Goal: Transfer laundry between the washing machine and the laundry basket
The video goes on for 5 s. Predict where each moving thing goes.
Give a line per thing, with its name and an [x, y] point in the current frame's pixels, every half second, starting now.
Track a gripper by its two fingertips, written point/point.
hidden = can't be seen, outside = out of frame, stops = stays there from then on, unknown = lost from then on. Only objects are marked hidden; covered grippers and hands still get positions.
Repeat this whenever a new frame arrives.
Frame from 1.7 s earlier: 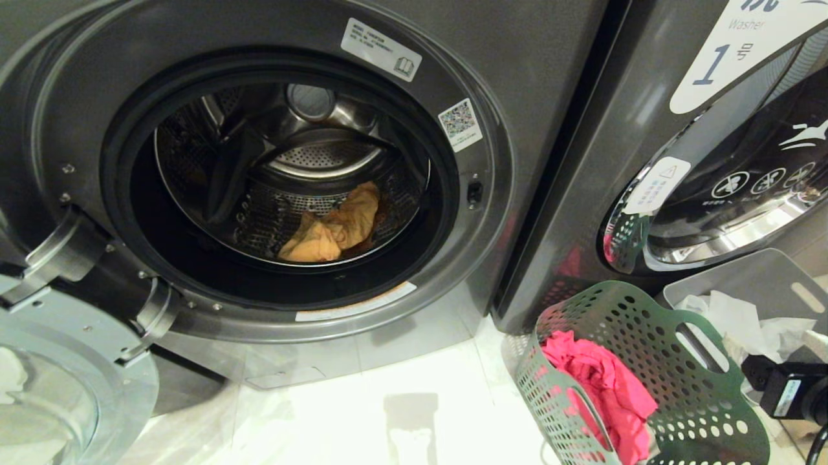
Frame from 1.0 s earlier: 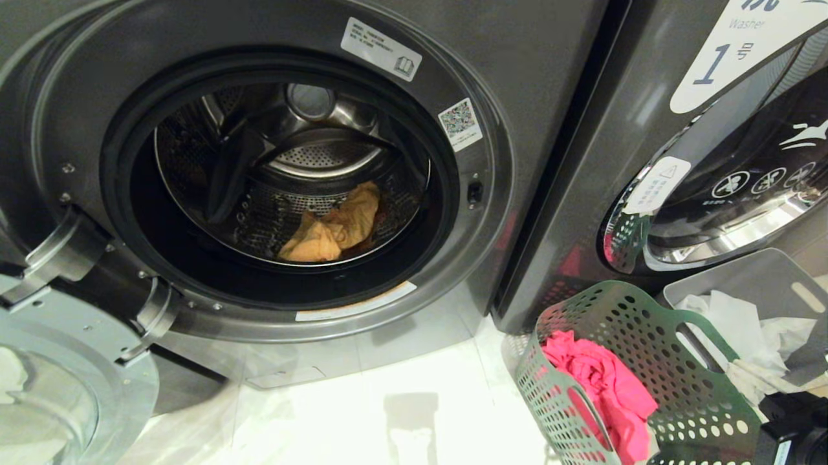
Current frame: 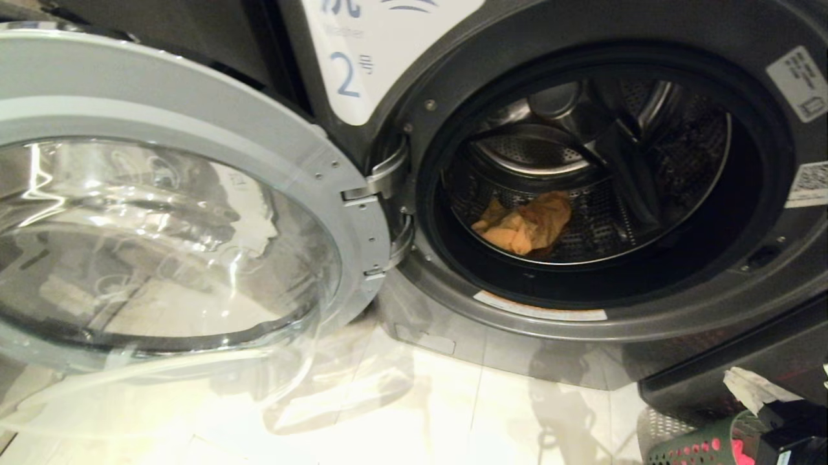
yellow garment: [524, 223] [570, 234] [616, 244] stops
round washer door: [149, 213] [206, 202] [263, 191] stops
robot's right gripper: [734, 370]/[737, 369] [726, 369]/[729, 368] [688, 333]/[717, 333] [640, 293]/[697, 301] [612, 271]/[671, 288] [597, 251]/[653, 274] [600, 230]/[648, 261] [593, 214]/[634, 244] [599, 228]/[641, 254] [593, 241]/[636, 267] [603, 250]/[623, 262]

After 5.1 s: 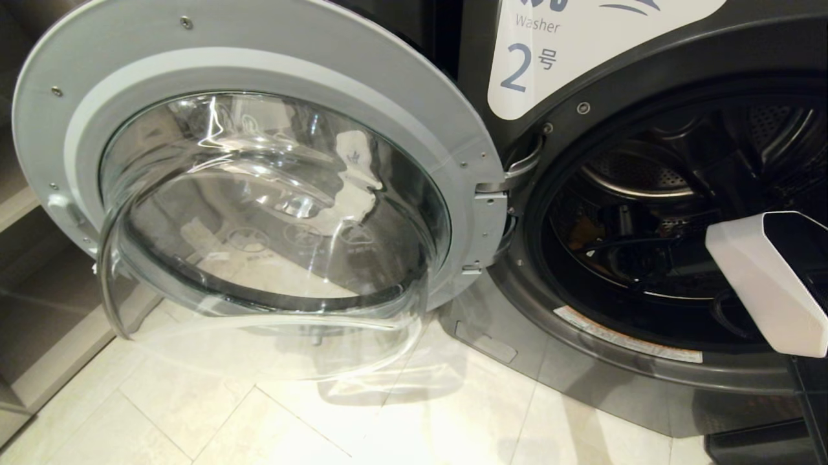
yellow garment: [616, 244] [616, 244] [616, 244] [617, 246] [631, 256] [671, 278] [717, 294] [728, 328] [729, 347] [720, 355] [714, 353]
round washer door: [263, 191] [263, 191] [263, 191] [263, 191] [263, 191] [263, 191] [263, 191] [263, 191] [235, 197] [182, 209] [91, 282]
robot's right gripper: [610, 254]/[616, 258] [614, 251]/[618, 253] [615, 253]/[618, 255] [623, 249]/[626, 251] [659, 236]/[663, 239] [695, 270]/[701, 272] [795, 265]/[802, 264] outside outside stops

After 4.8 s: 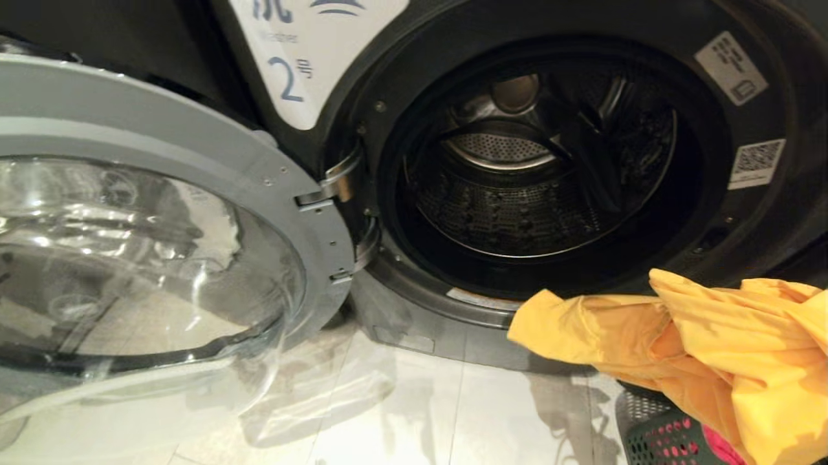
yellow garment: [709, 355] [722, 350] [735, 345] [721, 325] [661, 355] [631, 362] [600, 370] [600, 384] [661, 412] stops
round washer door: [110, 245] [61, 336] [13, 426] [13, 424] [13, 424] [13, 424] [13, 424] [21, 405] [45, 349] stops
robot's right gripper: outside outside outside [796, 282]/[804, 282] [721, 311]/[728, 312] [675, 303]/[725, 309] [705, 353]/[784, 352] [727, 366]/[823, 358] [728, 362]/outside [739, 369]/outside outside

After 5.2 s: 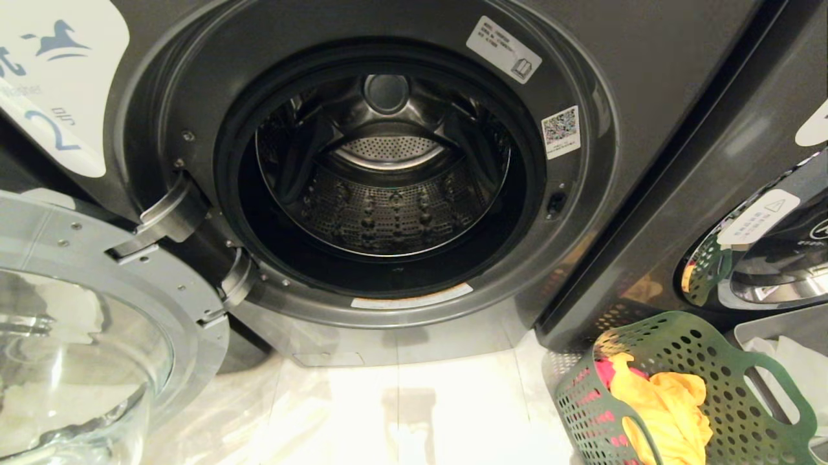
yellow garment: [661, 412] [661, 412] [661, 412] [659, 415] [653, 425] [647, 436] [644, 439] [637, 426] [631, 413] [625, 401] [621, 391]
round washer door: [45, 349] [45, 349] [45, 349] [50, 346] [63, 338] [74, 332] [78, 332] [90, 308] [104, 291] [119, 274] [129, 262]

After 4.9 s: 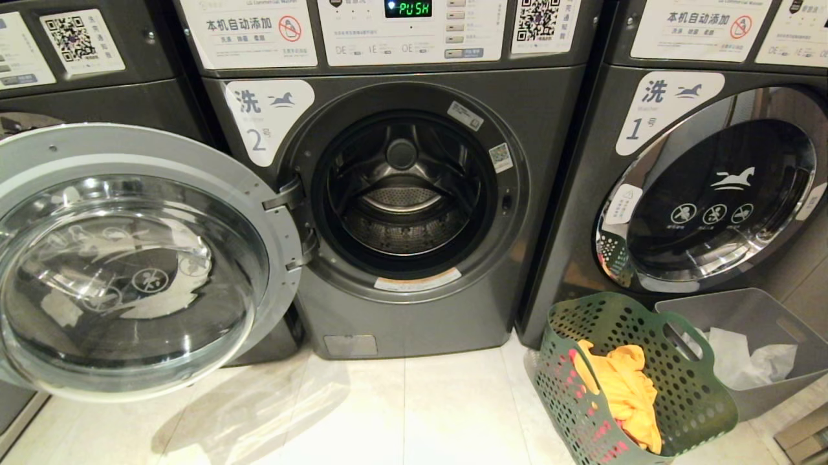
round washer door: [129, 262] [129, 262] [129, 262] [132, 271] [135, 281] [147, 315] [307, 284] [374, 247] [392, 214] [405, 192] [405, 192]
robot's left gripper: outside outside outside/[3, 85] [26, 119]/[28, 118] [39, 165]/[41, 165] [64, 183]/[67, 182] [172, 178]/[174, 176] [411, 151]/[414, 151] [349, 75]/[351, 75] [286, 17]/[289, 16] outside
robot's right gripper: outside outside outside outside outside outside outside outside outside [674, 227]/[676, 227] [526, 226]/[527, 226]

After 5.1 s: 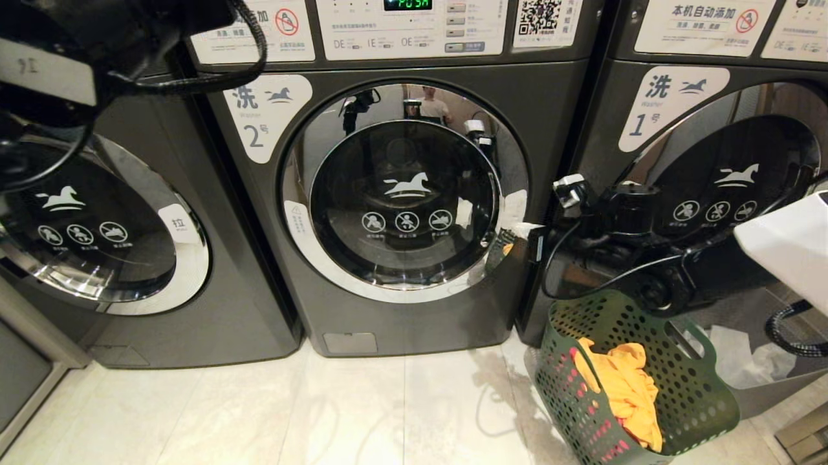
yellow garment: [621, 391] [621, 391] [621, 391] [621, 391] [621, 391] [621, 391] [621, 391] [621, 384] [623, 377] stops
round washer door: [405, 192] [405, 192] [405, 192] [405, 192] [405, 192] [405, 192] [405, 192] [405, 185] [404, 174] stops
robot's left gripper: outside [81, 64]/[86, 64] outside outside stops
robot's right gripper: [519, 222]/[520, 221] [519, 206]/[520, 206] [519, 190]/[520, 190] [517, 202]/[518, 202] [514, 213]/[516, 213] [516, 214]/[517, 214] [516, 214]/[517, 214] [516, 213]/[517, 213] [516, 213]/[518, 213] [524, 216]/[526, 215] [583, 275]/[585, 275]

